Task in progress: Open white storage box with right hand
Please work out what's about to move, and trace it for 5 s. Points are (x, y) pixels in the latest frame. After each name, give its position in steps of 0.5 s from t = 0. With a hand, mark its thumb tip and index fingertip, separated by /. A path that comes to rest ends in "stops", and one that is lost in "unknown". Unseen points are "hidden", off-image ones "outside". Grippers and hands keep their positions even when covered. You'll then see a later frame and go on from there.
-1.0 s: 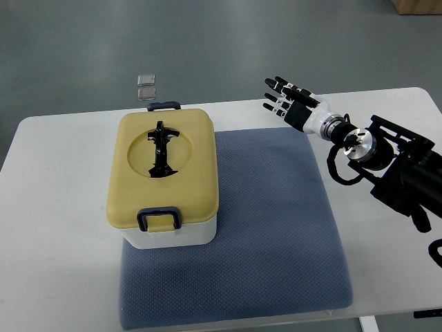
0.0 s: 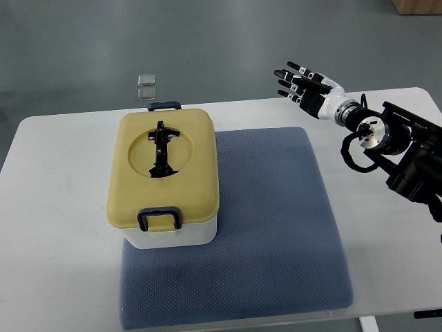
yellow box lid with black handle: (163, 167) (163, 167) (163, 167) (163, 167) (163, 167) (163, 167) (163, 167) (164, 167) (157, 153) (221, 98) (285, 96)
white and black robot hand: (276, 72)/(288, 64) (252, 69)/(260, 34) (204, 83)/(175, 29) (186, 114)/(121, 80) (178, 144)/(111, 127) (176, 152)/(110, 141) (184, 147)/(125, 138) (174, 143)/(147, 145) (156, 120)/(133, 119) (225, 67)/(203, 60) (296, 69)/(278, 60)

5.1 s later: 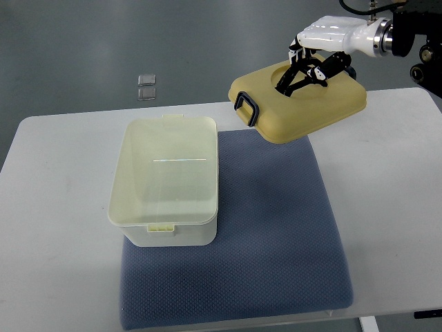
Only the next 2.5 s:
yellow box lid with black handle: (298, 99) (292, 139) (276, 167) stops
white and black robot hand: (310, 73)/(293, 64) (301, 116)/(285, 109) (278, 141)/(240, 103) (271, 132)/(232, 87) (263, 66)/(270, 29) (275, 70)/(273, 61)

